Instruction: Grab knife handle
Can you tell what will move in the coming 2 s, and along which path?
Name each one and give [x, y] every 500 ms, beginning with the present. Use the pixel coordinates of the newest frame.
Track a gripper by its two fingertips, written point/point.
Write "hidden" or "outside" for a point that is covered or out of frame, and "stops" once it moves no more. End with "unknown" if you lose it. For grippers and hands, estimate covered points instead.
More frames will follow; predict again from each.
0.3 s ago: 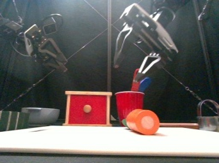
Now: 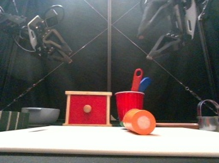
robot's left gripper: [71, 59]/[71, 48] [77, 44]/[75, 30] stops
robot's right gripper: [148, 28]/[156, 51] [174, 20]/[169, 41] [165, 34]/[164, 51] [145, 40]/[146, 50] [144, 62]/[142, 65]

